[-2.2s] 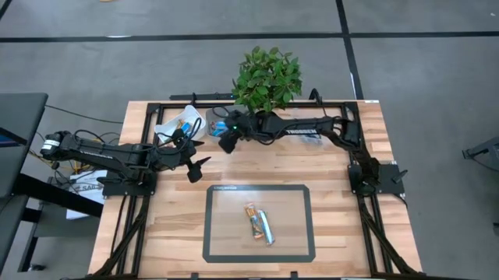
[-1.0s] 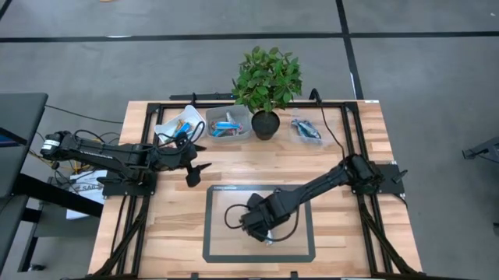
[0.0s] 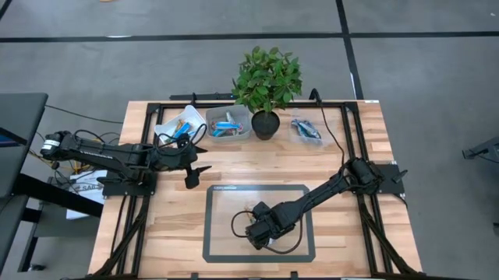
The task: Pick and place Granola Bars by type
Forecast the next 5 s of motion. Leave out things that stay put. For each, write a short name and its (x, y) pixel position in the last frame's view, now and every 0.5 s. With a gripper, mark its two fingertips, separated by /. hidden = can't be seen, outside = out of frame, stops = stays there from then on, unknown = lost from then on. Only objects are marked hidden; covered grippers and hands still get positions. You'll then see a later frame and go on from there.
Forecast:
blue and silver granola bar: (266, 228) hidden hidden hidden hidden (221, 142) (216, 142) (213, 142) (212, 142) (201, 139) (190, 136)
robot's left gripper: (208, 152)/(211, 166) (208, 152)/(211, 166) (208, 152)/(211, 166) (207, 149)/(212, 162) (210, 138)/(216, 150) (210, 132)/(217, 144) (215, 133)/(221, 145) (217, 136)/(220, 142) (217, 137)/(218, 139) (200, 122)/(201, 123) (176, 115)/(178, 116)
robot's right gripper: (263, 231)/(270, 224) (264, 229)/(269, 225) (265, 229)/(266, 227) (257, 209)/(259, 208) (232, 160)/(233, 159) (219, 146)/(220, 145) (213, 149)/(213, 147) (213, 148)/(214, 147) (213, 149)/(214, 146) (223, 147)/(227, 139) (240, 166)/(243, 155)

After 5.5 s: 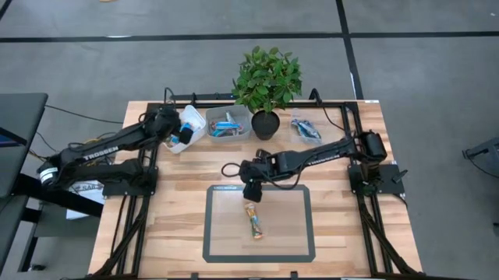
orange granola bar: (254, 221) (254, 221) (254, 221) (254, 221) (254, 221) (254, 221) hidden hidden hidden hidden (202, 150)
robot's left gripper: (177, 120)/(178, 121) (180, 125)/(182, 127) (183, 123)/(191, 129) (204, 138)/(208, 149) (209, 173)/(209, 186) (207, 179)/(206, 192) (206, 177)/(207, 190) (205, 167)/(208, 178) (196, 148)/(203, 157) (199, 142)/(206, 150) (199, 140)/(206, 147)
robot's right gripper: (247, 181)/(249, 171) (247, 186)/(250, 176) (252, 193)/(255, 183) (259, 206)/(263, 197) (253, 215)/(258, 207) (253, 227)/(259, 220) (253, 227)/(256, 223) (237, 212)/(237, 212) (219, 166)/(220, 165) (208, 156)/(208, 156) (201, 155)/(201, 155)

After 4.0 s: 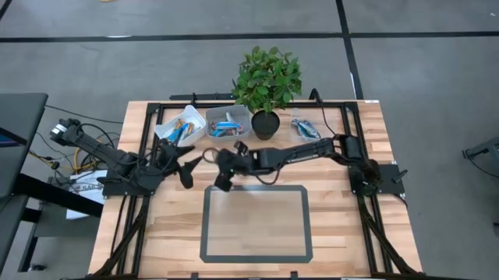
orange granola bar: hidden hidden (202, 150) (199, 149) hidden hidden hidden hidden hidden hidden (171, 130)
robot's left gripper: (196, 148)/(203, 157) (199, 142)/(206, 150) (199, 140)/(206, 147) (198, 138)/(205, 145) (199, 137)/(201, 140) (188, 128)/(191, 129) (169, 114)/(172, 116) (166, 118)/(169, 120) (168, 120)/(177, 126) (189, 132)/(196, 141) (197, 146)/(202, 156)
robot's right gripper: (219, 166)/(220, 165) (208, 156)/(208, 156) (201, 155)/(201, 155) (200, 156)/(201, 155) (201, 149)/(201, 148) (201, 149)/(206, 140) (201, 152)/(206, 141) (206, 158)/(210, 147) (211, 176)/(212, 165) (239, 184)/(238, 173) (279, 186)/(276, 175)

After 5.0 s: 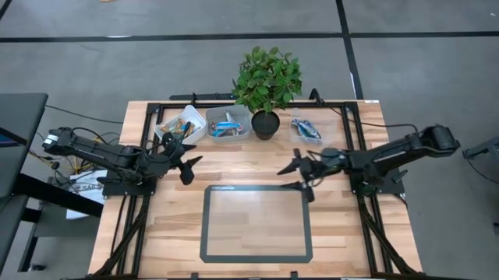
robot's left gripper: (197, 146)/(202, 156) (197, 145)/(203, 154) (196, 146)/(202, 155) (201, 154)/(205, 163) (201, 155)/(205, 164) (201, 162)/(204, 172) (199, 176)/(197, 186) (195, 174)/(193, 186) stops
robot's right gripper: (279, 186)/(276, 175) (298, 187)/(295, 176) (303, 188)/(299, 177) (306, 182)/(304, 171) stops

